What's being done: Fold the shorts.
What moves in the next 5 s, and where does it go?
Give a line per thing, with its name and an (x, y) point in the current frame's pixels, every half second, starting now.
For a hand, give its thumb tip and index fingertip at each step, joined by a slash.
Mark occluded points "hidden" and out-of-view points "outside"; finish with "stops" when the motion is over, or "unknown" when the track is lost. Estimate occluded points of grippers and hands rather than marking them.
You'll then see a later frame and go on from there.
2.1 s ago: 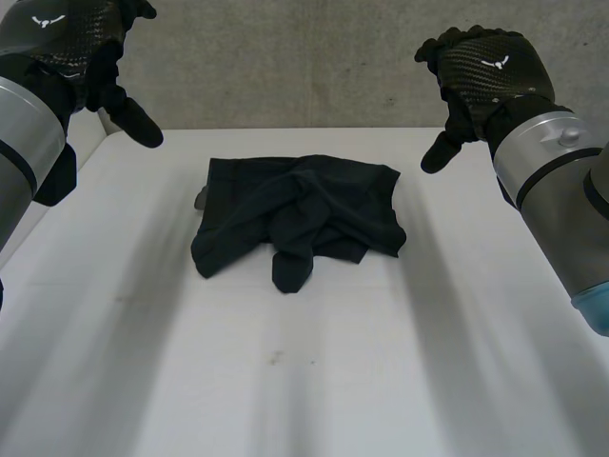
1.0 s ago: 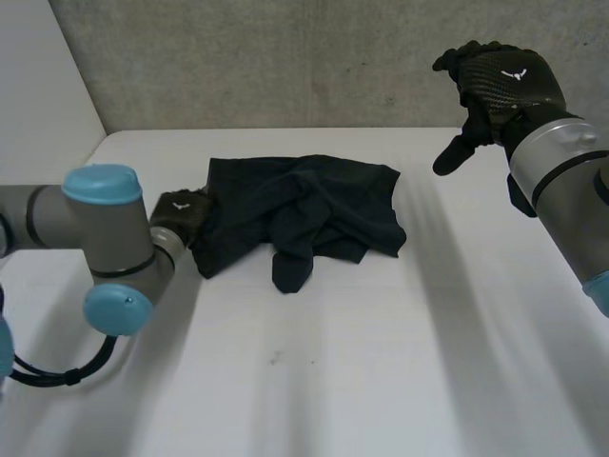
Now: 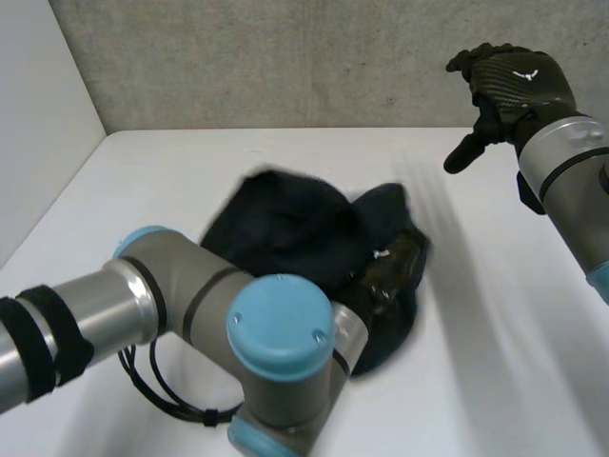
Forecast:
dark green shorts: (314, 265) (295, 262) (295, 295) (232, 247) (169, 199) (125, 167) (157, 200) (181, 214) (260, 232) (265, 118) (268, 131)
left robot hand: (403, 284)/(421, 246) (350, 238)/(364, 123) (206, 249)/(211, 161) (183, 176)/(185, 109) (161, 102)/(159, 56) (148, 52)/(147, 21) (176, 95)/(190, 57) (180, 103)/(195, 70) (167, 137)/(175, 114) (155, 37)/(154, 16) (189, 148)/(195, 120)
right robot hand: (450, 168)/(449, 68) (443, 198)/(422, 108) (402, 265)/(363, 186) (392, 192)/(359, 124) (381, 120)/(356, 63) (364, 97)/(346, 45) (320, 271)/(304, 198) (315, 236)/(300, 196) (393, 163)/(364, 130) (383, 47)/(364, 18) (376, 137)/(357, 109)

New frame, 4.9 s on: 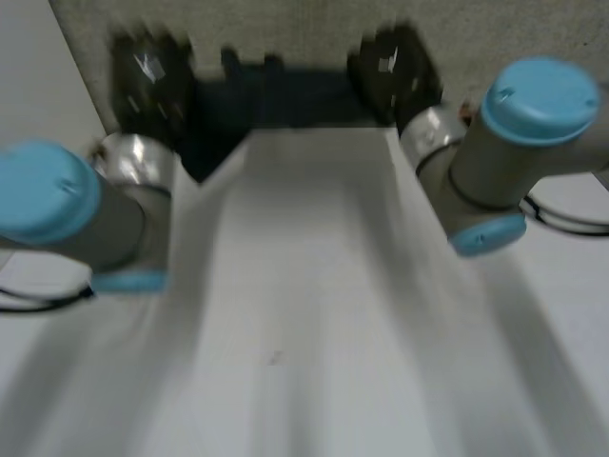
dark green shorts: (259, 103) (304, 243) (307, 305) (308, 306) (308, 307) (307, 306) (304, 305) (301, 305) (295, 306) stops
left robot hand: (186, 109)/(190, 81) (202, 300)/(213, 274) (171, 322)/(203, 228) (206, 280)/(228, 216) (240, 238)/(253, 205) (213, 248)/(228, 211) (200, 260)/(218, 205) (188, 259)/(201, 228) (188, 262)/(201, 213) (193, 240)/(215, 192) (168, 267)/(180, 221)
right robot hand: (371, 100)/(352, 71) (398, 284)/(379, 257) (426, 352)/(407, 326) (425, 355)/(406, 328) (423, 357)/(404, 331) stops

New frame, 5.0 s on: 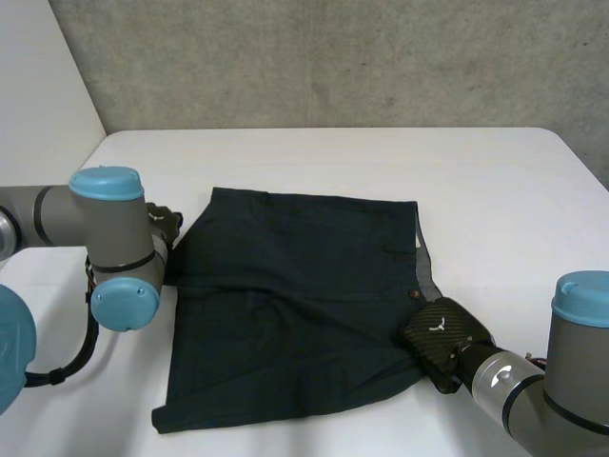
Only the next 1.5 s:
dark green shorts: (293, 307) (293, 307) (305, 314) (326, 299)
left robot hand: (168, 267)/(180, 221) (190, 352)/(205, 288) (187, 388)/(200, 342) (209, 286)/(219, 258)
right robot hand: (422, 360)/(402, 334) (422, 354)/(403, 327) (435, 374)/(417, 345) (443, 315)/(426, 290)

